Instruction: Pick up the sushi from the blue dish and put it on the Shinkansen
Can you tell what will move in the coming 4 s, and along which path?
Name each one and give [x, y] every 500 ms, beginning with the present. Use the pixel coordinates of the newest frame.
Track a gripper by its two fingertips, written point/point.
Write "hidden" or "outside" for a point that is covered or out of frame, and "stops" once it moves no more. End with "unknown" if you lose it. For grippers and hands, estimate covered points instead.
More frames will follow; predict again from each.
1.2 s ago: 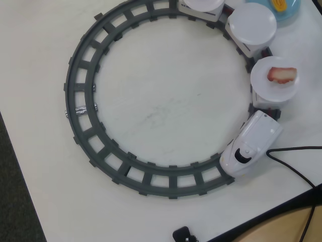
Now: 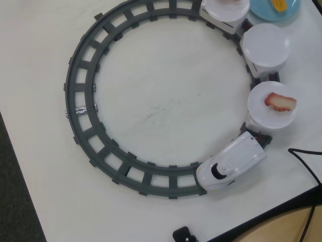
yellow egg sushi: [278, 3] [278, 3] [278, 3] [280, 2] [292, 3] [309, 6] [303, 79] [283, 106] [265, 119]
white toy Shinkansen train with plate cars: [250, 93] [248, 99] [246, 105] [243, 112] [239, 117] [235, 123] [230, 128] [225, 132] [219, 136]
red and white octopus sushi: [280, 102] [276, 113] [273, 124] [267, 134] [260, 144] [252, 154] [243, 161] [233, 168] [222, 174]
orange striped salmon sushi: [229, 0] [237, 3] [244, 7] [252, 13] [259, 21] [266, 30] [271, 40] [275, 49] [278, 60]
white robot gripper: outside outside [272, 4]/[286, 1] [274, 6]/[287, 1] [286, 8]/[297, 1] [302, 8]/[312, 1] [300, 90]/[309, 76] [281, 116]/[286, 100] [263, 129]/[270, 114]

